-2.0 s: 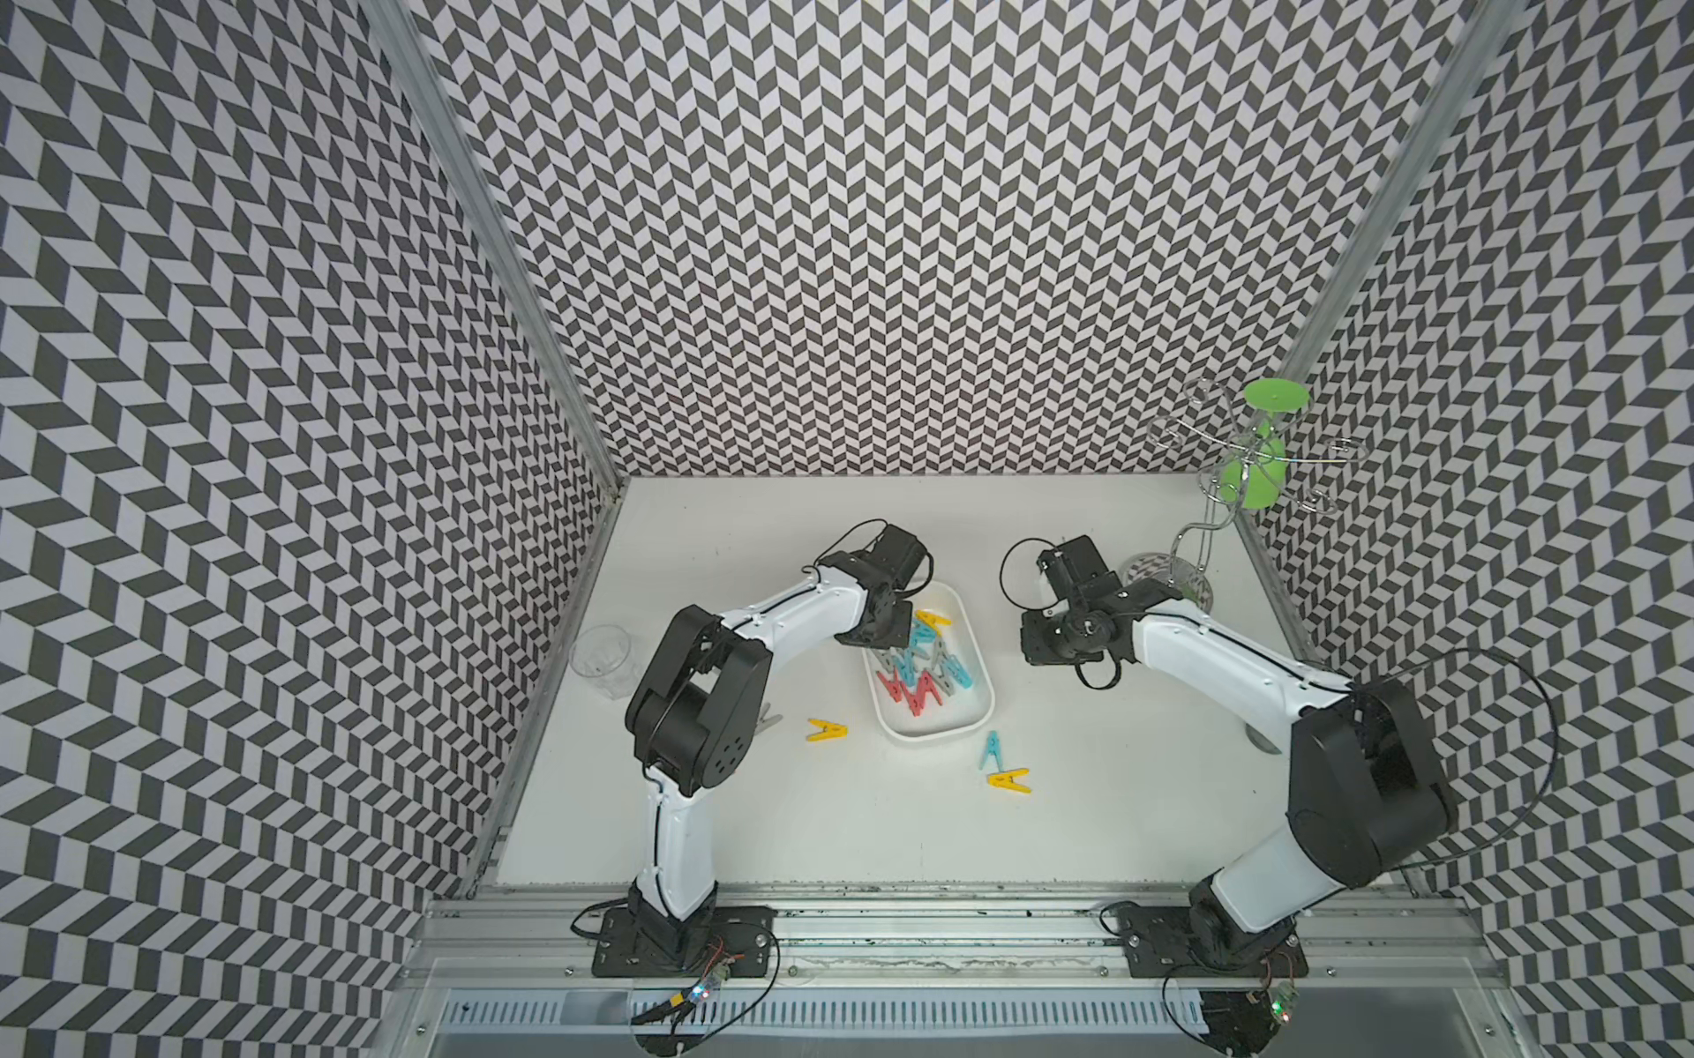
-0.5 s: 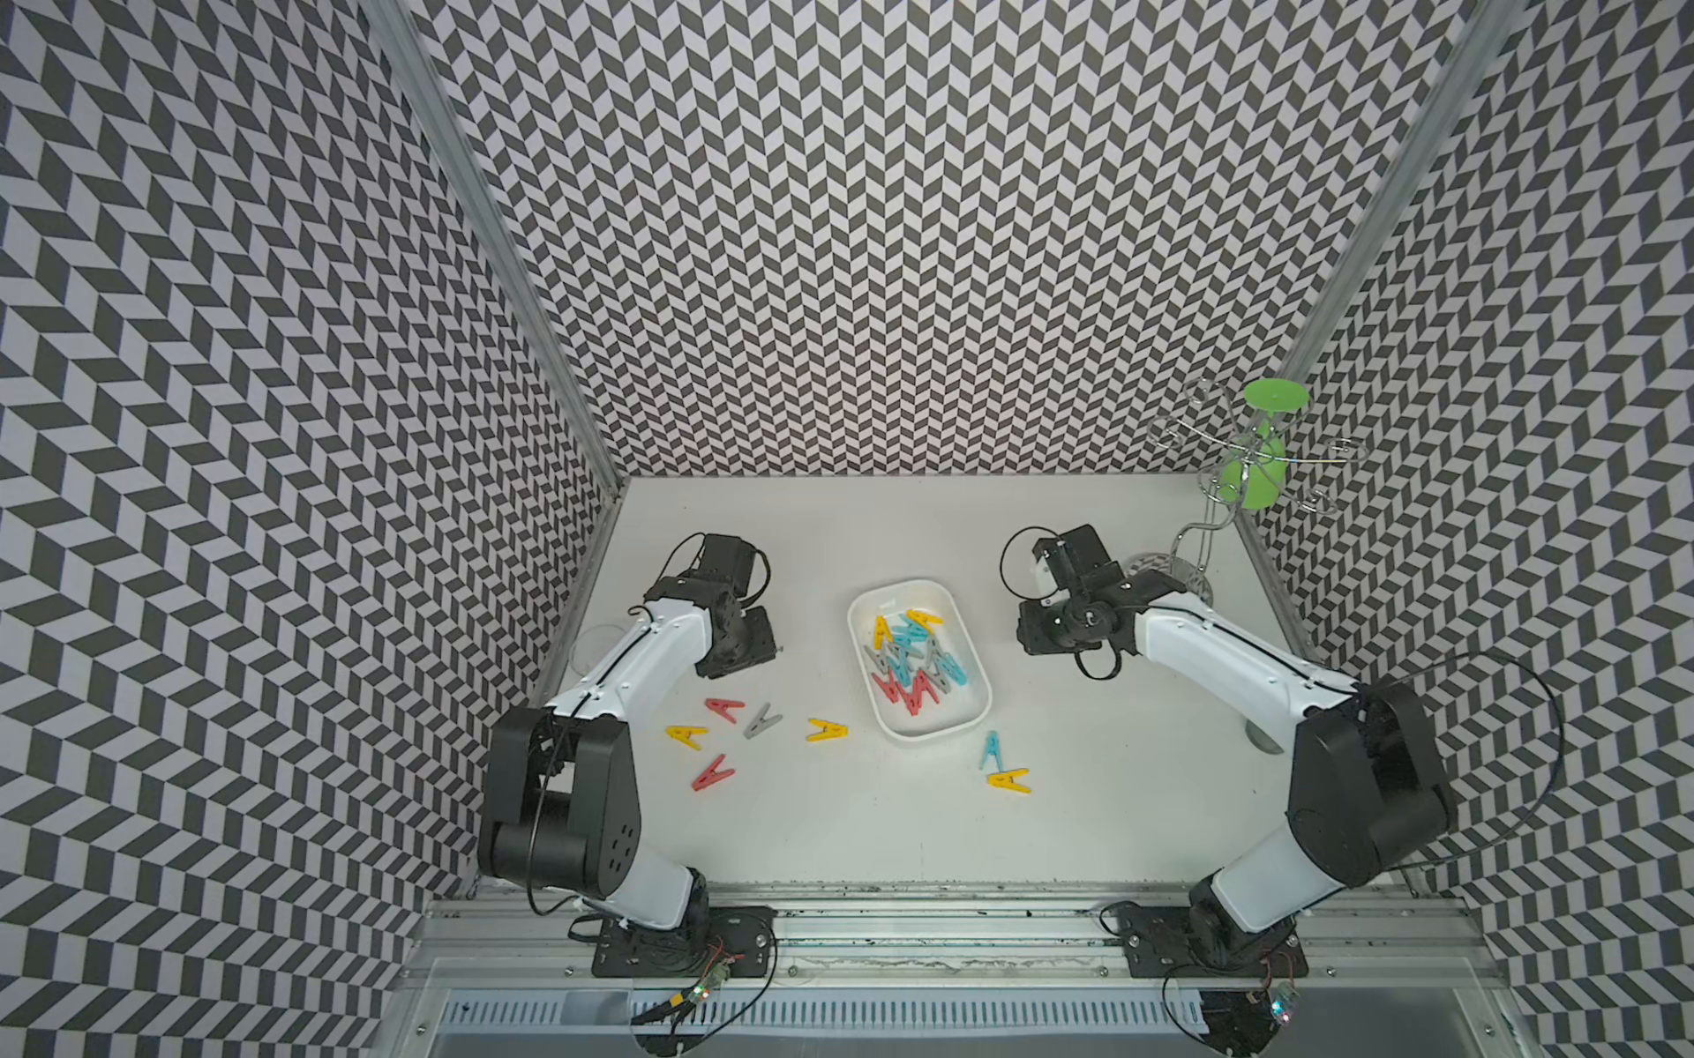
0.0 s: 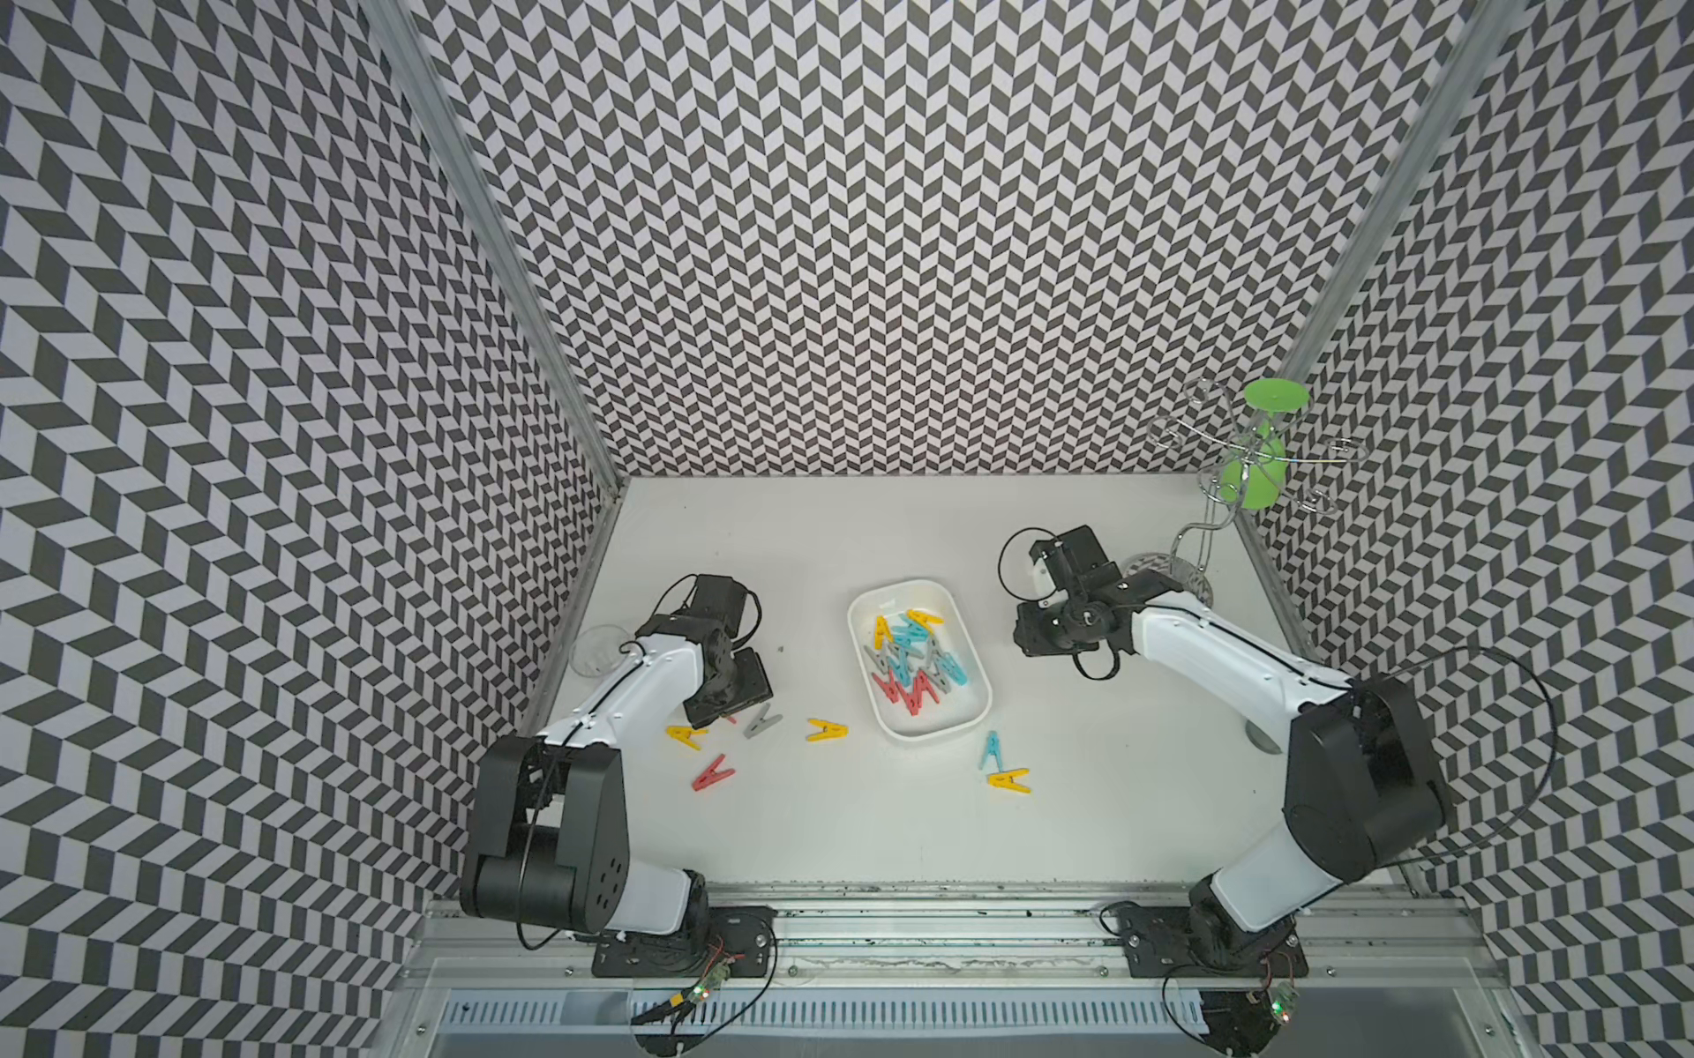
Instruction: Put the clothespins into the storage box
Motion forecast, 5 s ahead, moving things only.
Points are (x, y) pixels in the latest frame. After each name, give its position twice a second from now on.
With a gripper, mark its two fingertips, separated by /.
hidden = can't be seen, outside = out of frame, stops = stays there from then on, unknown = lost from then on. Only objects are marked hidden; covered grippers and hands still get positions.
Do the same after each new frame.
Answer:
red clothespin: (725, 709) hidden hidden hidden hidden hidden hidden hidden hidden (908, 624) (908, 624)
robot's left gripper: (718, 712)/(759, 694) (711, 724)/(752, 702) (719, 716)/(745, 701) (736, 700)/(761, 695) (742, 691)/(758, 688) (767, 651)/(780, 649) (894, 606)/(908, 607) (905, 619)/(918, 620) (899, 626)/(919, 628) (823, 572)/(849, 568) (766, 689)/(794, 686)

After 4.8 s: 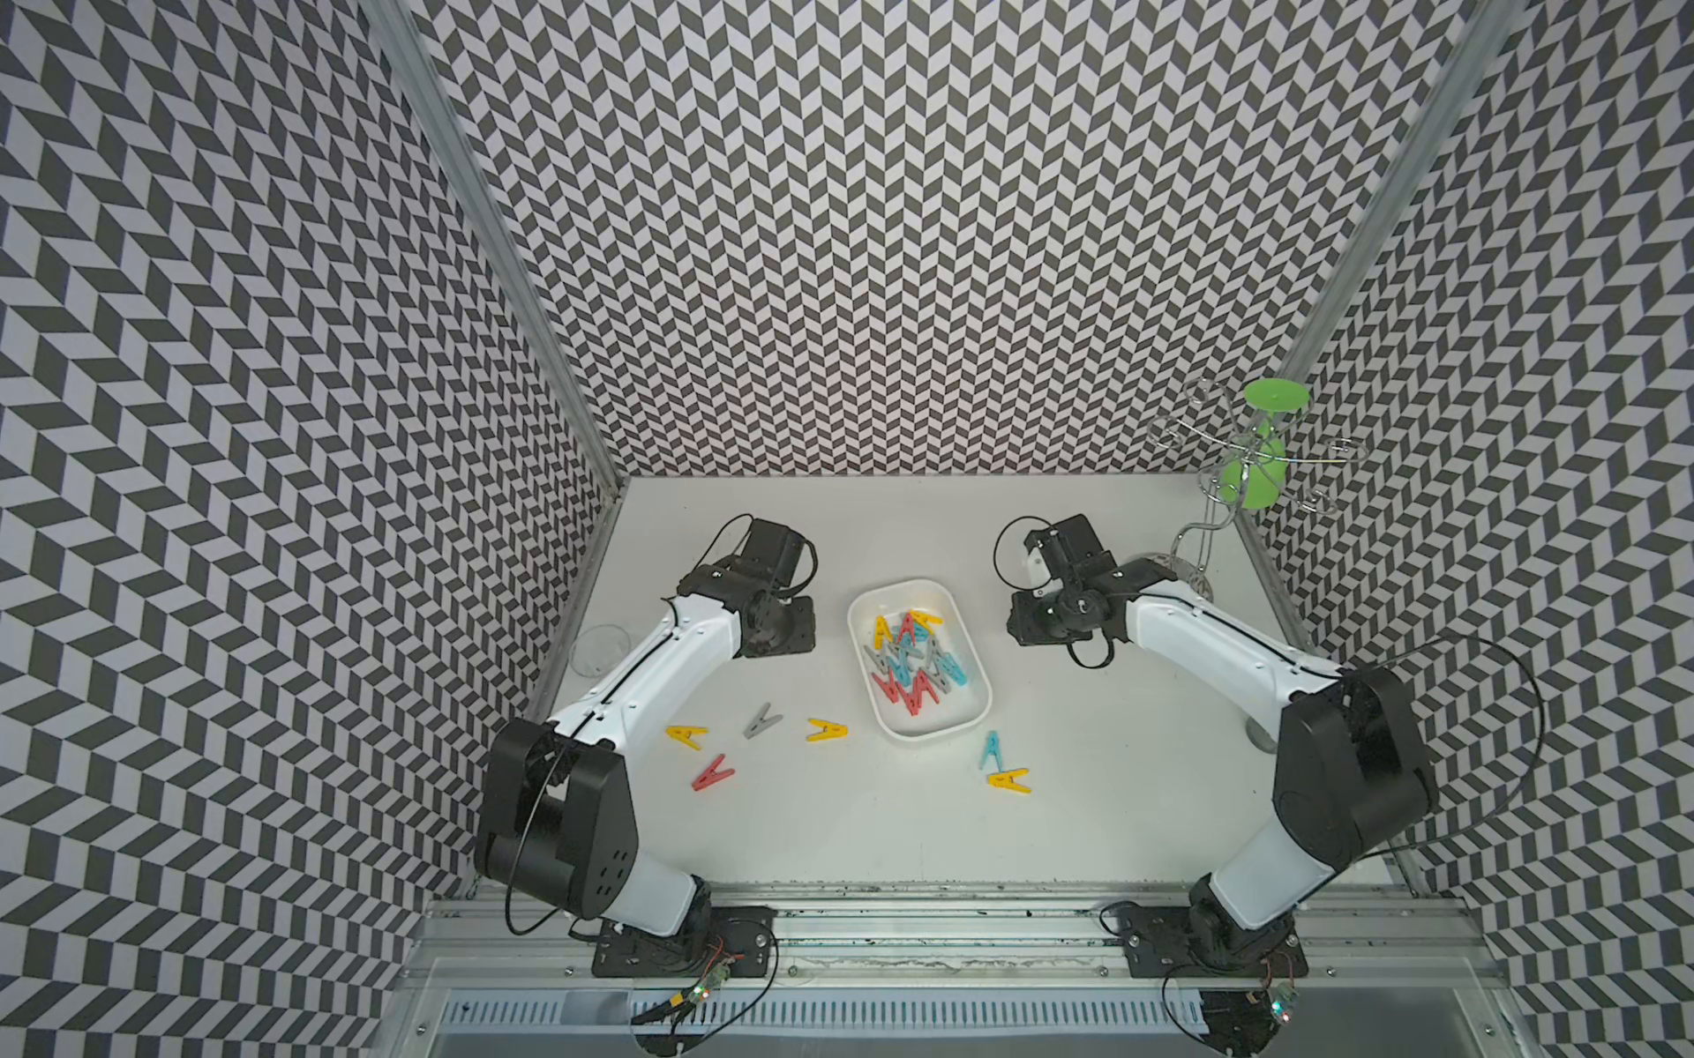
gray clothespin: (762, 719) (762, 719) (764, 721) (773, 710) (820, 651) (920, 644) (916, 657) stops
robot's left gripper: (777, 638)/(805, 636) (762, 696)/(788, 692) (752, 718)/(777, 711) (764, 714)/(766, 713) (818, 615)/(821, 614) (922, 629)/(925, 629) (919, 649)/(921, 649) (914, 636)/(926, 637) (798, 627)/(820, 622) (702, 735)/(727, 715) (685, 750)/(709, 725)

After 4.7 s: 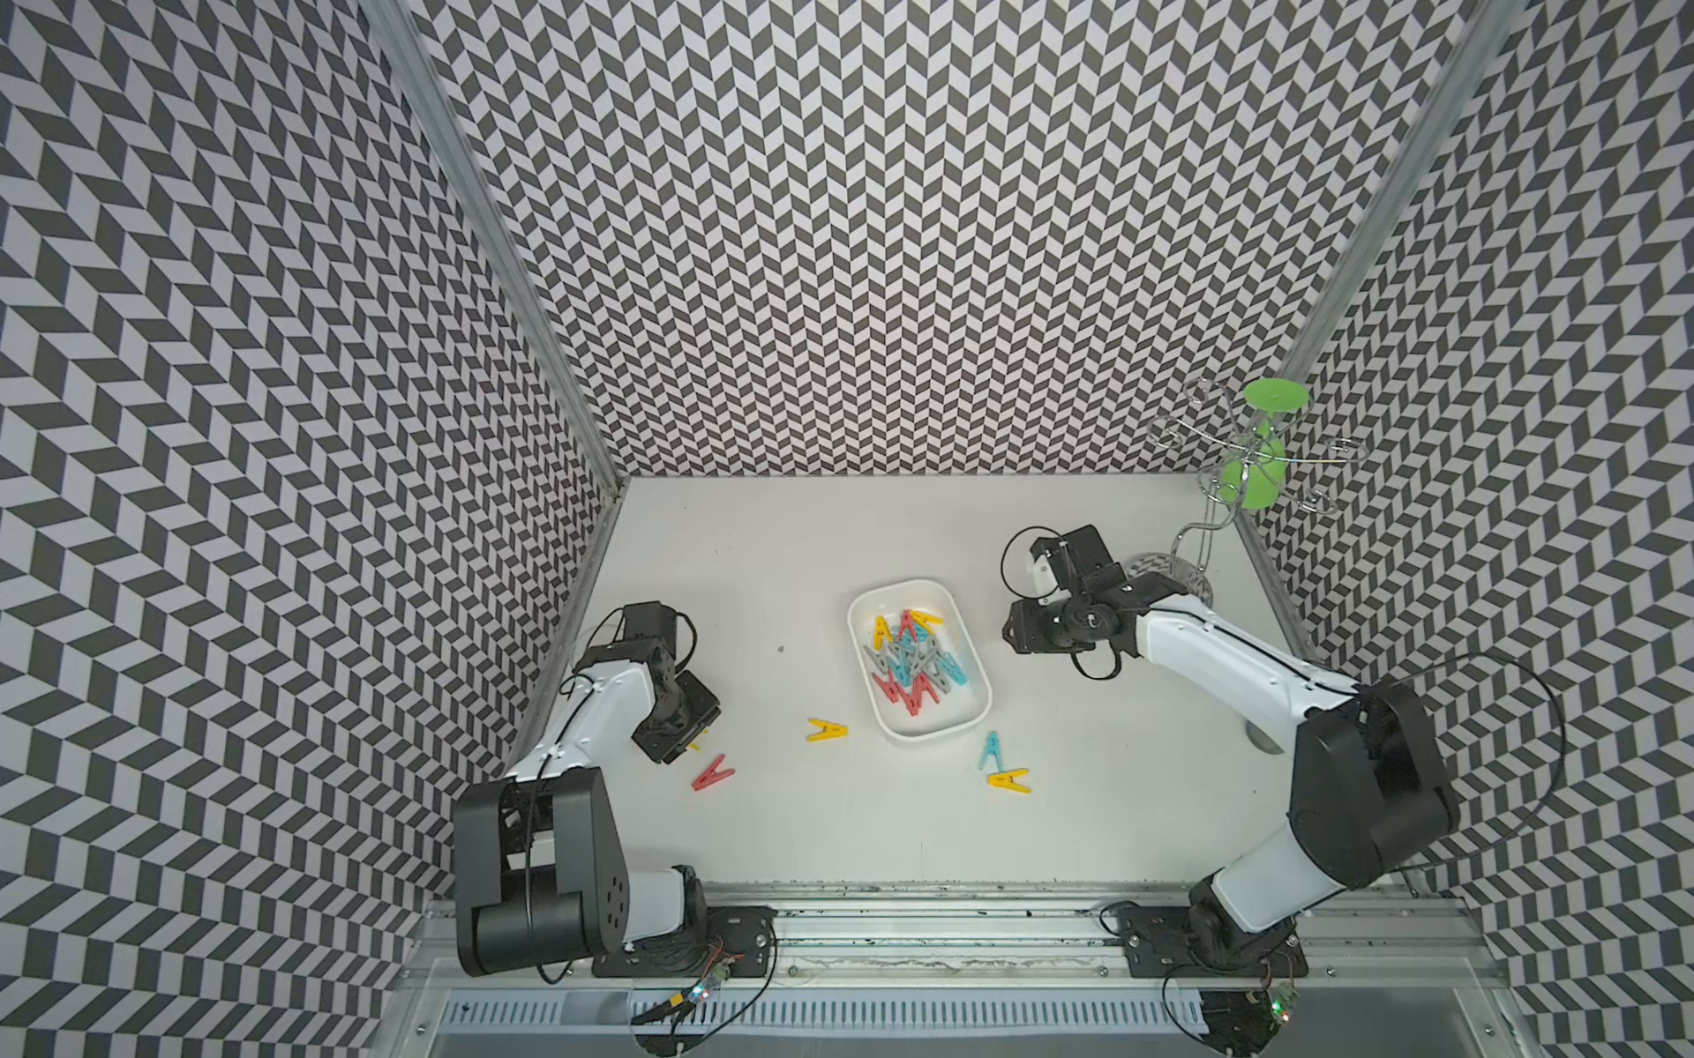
yellow clothespin: (688, 735) (693, 732) (698, 729) (730, 680) (826, 638) (867, 636) stops
robot's left gripper: (687, 748)/(710, 724) (680, 748)/(705, 723) (682, 747)/(699, 731) (714, 682)/(727, 673) (855, 607)/(869, 604) (866, 630)/(881, 630) (866, 627)/(885, 626) (839, 599)/(864, 596) (746, 721)/(777, 711) (710, 775)/(742, 757) (701, 777)/(732, 753)

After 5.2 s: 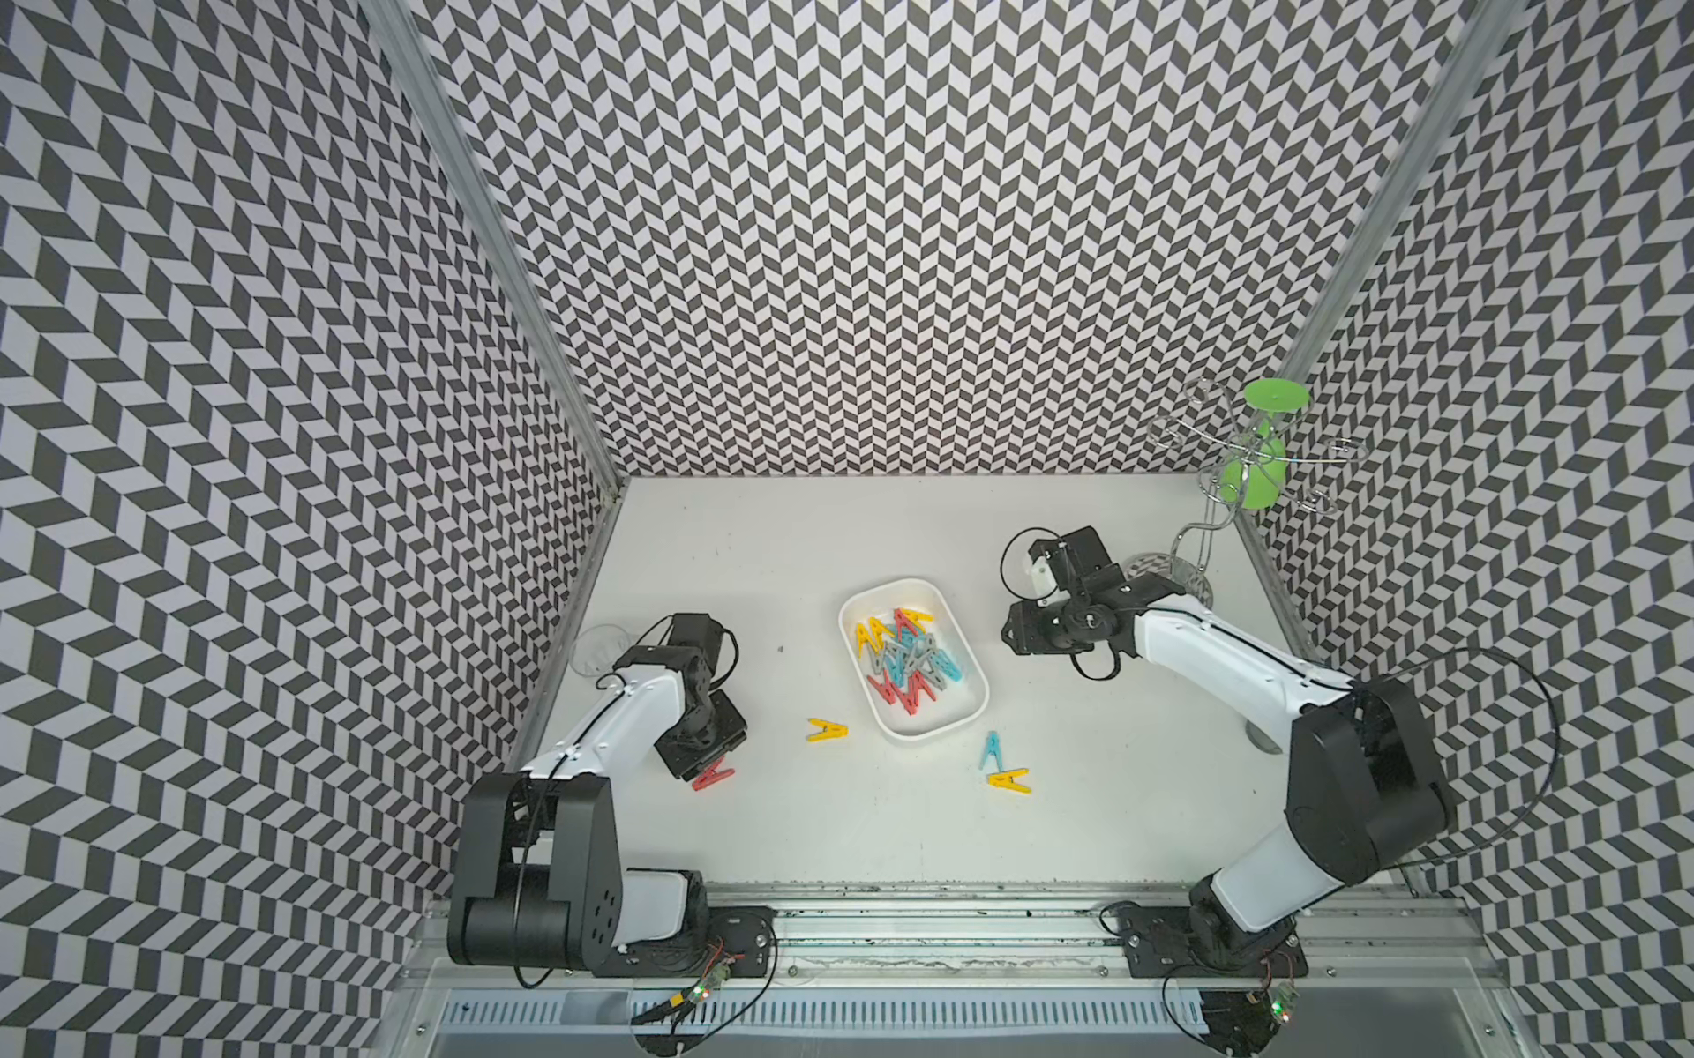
robot's left gripper: (702, 769)/(729, 749) (706, 749)/(724, 738) (711, 759)/(731, 749) (727, 761)/(751, 751) (731, 762)/(763, 741) (726, 789)/(759, 764) (717, 793)/(741, 775) (729, 781)/(736, 776) (763, 688)/(766, 686) (886, 639)/(890, 638) (881, 660)/(892, 659)

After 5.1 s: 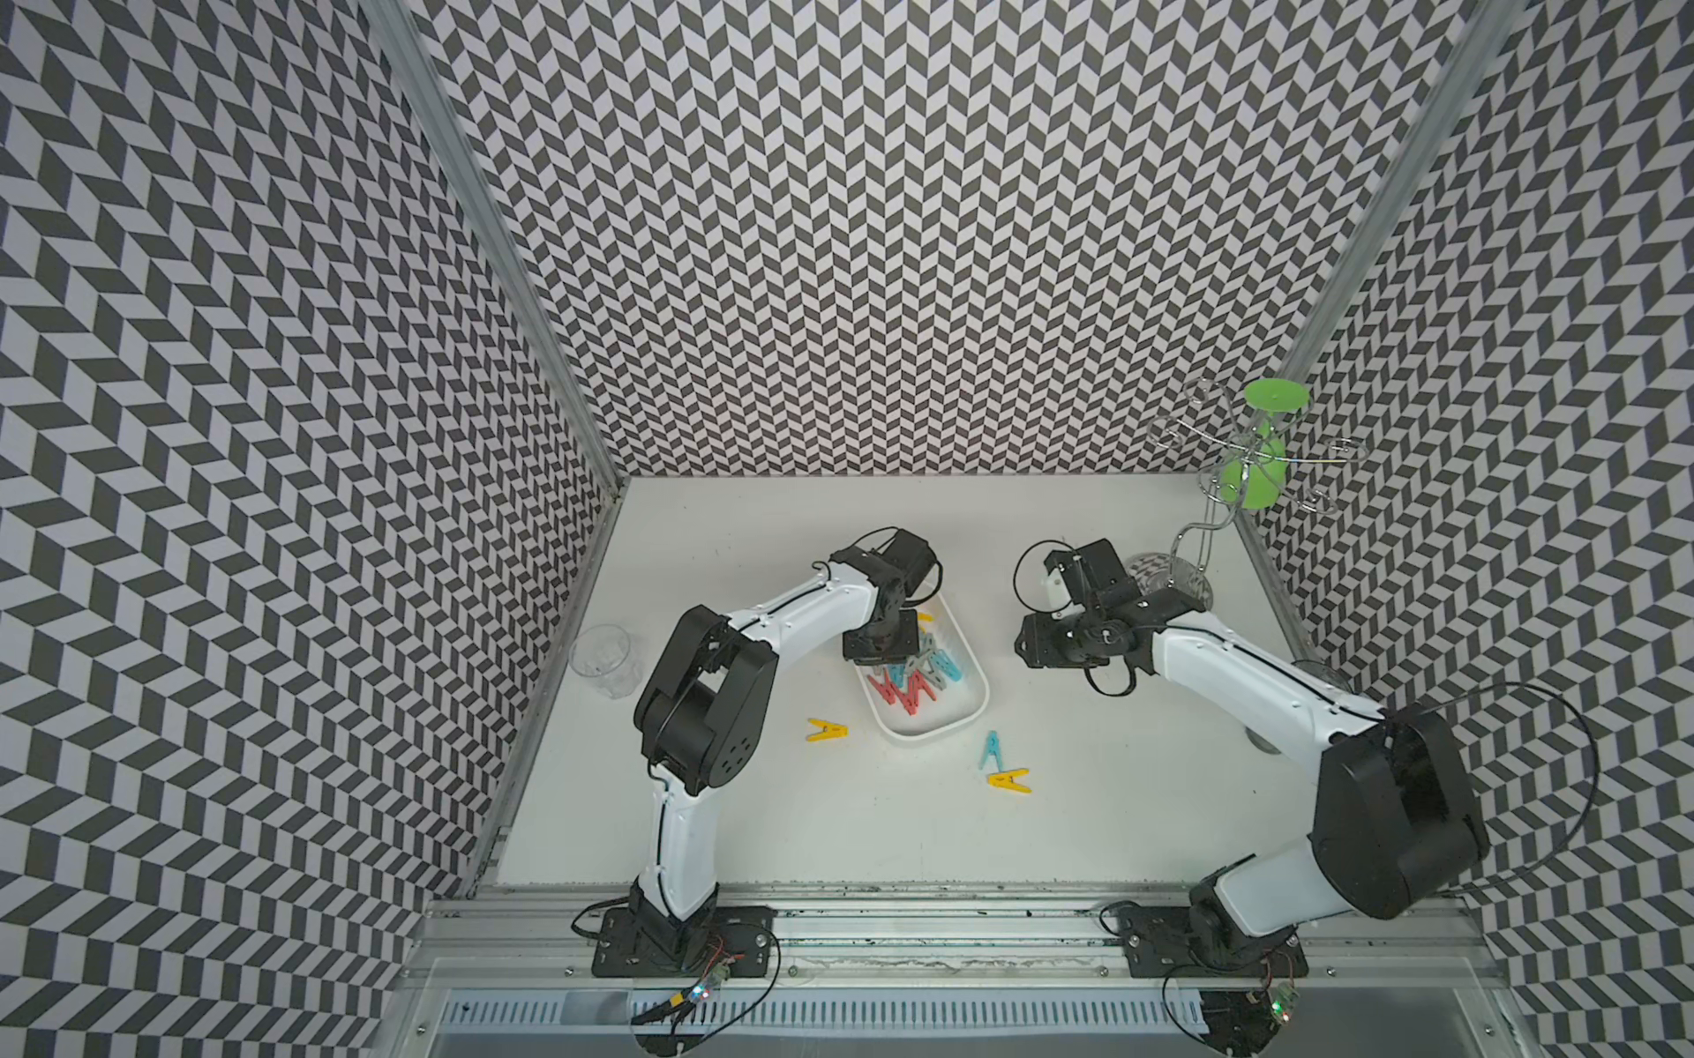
teal clothespin: (993, 751) (993, 751) hidden hidden hidden hidden hidden hidden (924, 669) stops
robot's left gripper: (881, 658)/(893, 657) (838, 602)/(858, 597) (813, 631)/(833, 626) (797, 628)/(817, 622) (794, 625)/(814, 618) (795, 624)/(814, 618) (796, 628)/(815, 622) (794, 627)/(813, 621) (792, 627)/(811, 621) (787, 647)/(806, 642) (784, 652)/(804, 647)
robot's right gripper: (1017, 648)/(1045, 648) (1006, 726)/(1034, 726) (980, 751)/(1008, 751) (982, 752)/(1007, 752) (992, 746)/(1004, 747) (1037, 687)/(1047, 688) (937, 639)/(947, 639) (913, 679)/(929, 677) (955, 643)/(977, 641) (1027, 761)/(1052, 760) (1007, 798)/(1031, 794)

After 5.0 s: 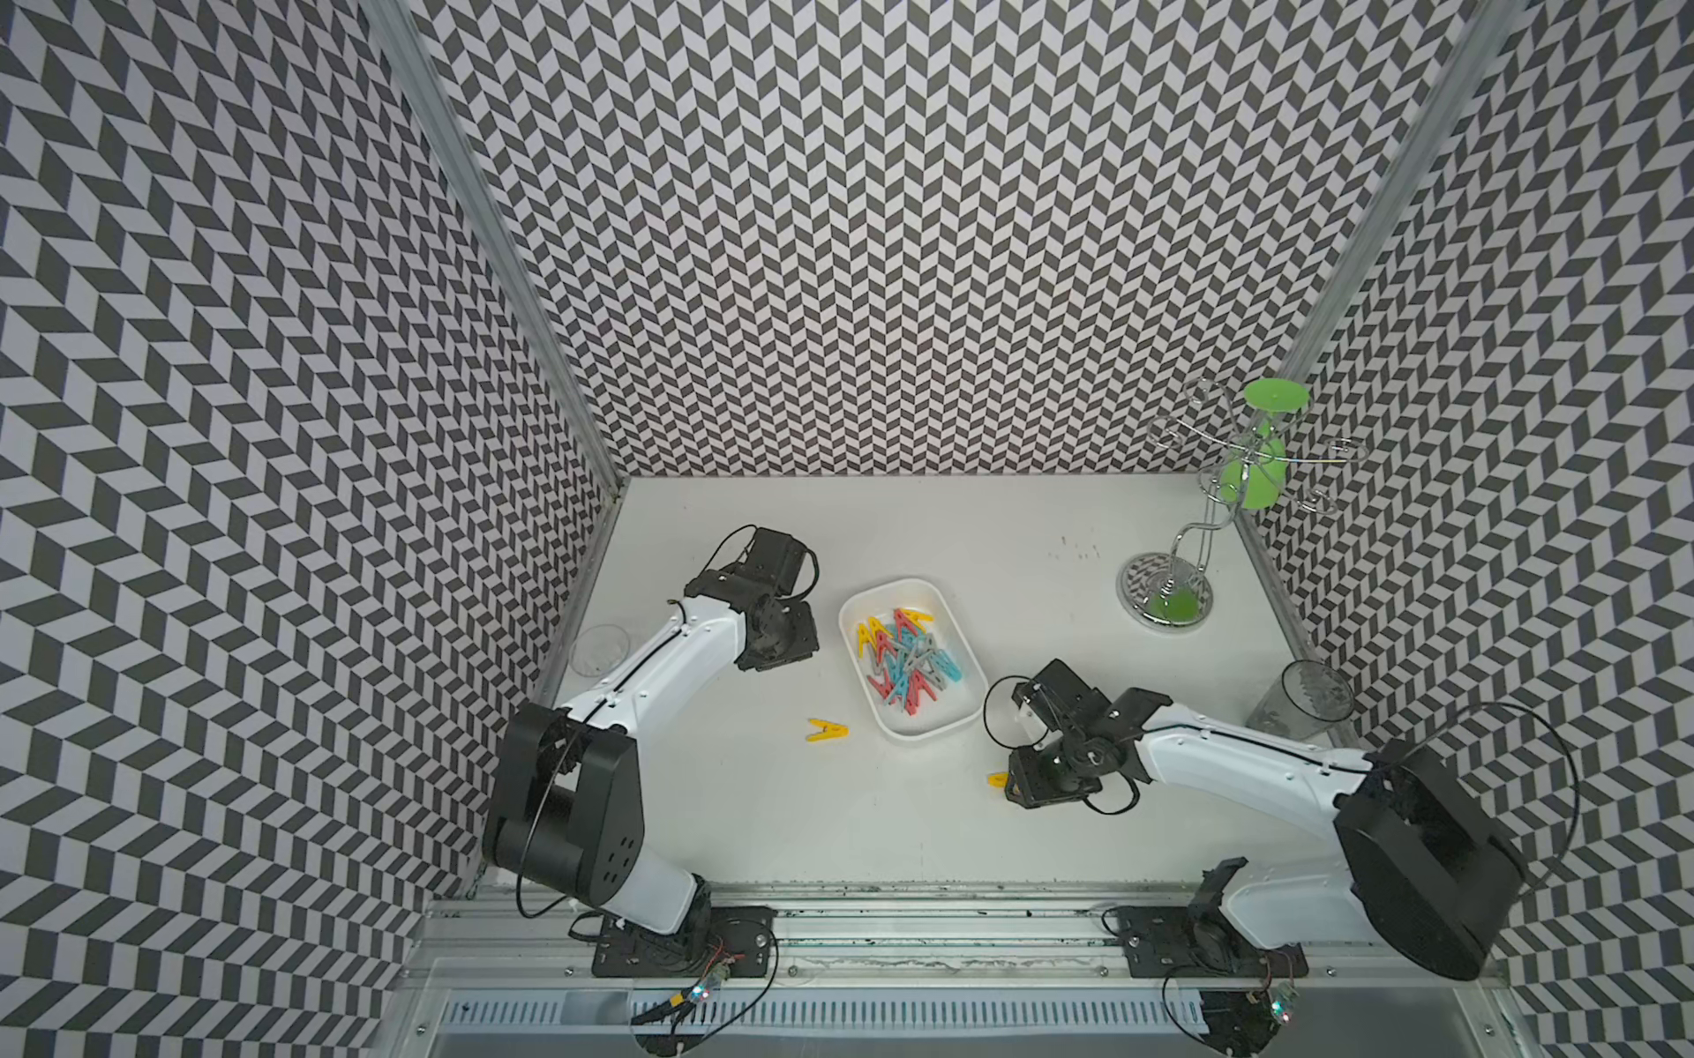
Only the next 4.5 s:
yellow clothespin: (1008, 780) (1003, 772) hidden hidden hidden (932, 682) stops
robot's left gripper: (784, 652)/(804, 647) (782, 652)/(802, 646) (781, 654)/(800, 649) (780, 706)/(800, 701) (791, 729)/(815, 723) (802, 733)/(827, 731) (802, 743)/(830, 744) (806, 735)/(835, 739) (825, 727)/(841, 731) (821, 718)/(826, 719)
robot's right gripper: (1007, 798)/(1031, 794) (1007, 789)/(1016, 786) (1018, 742)/(1019, 742) (952, 651)/(954, 651) (925, 679)/(937, 675) (944, 634)/(962, 630) (956, 646)/(975, 642) stops

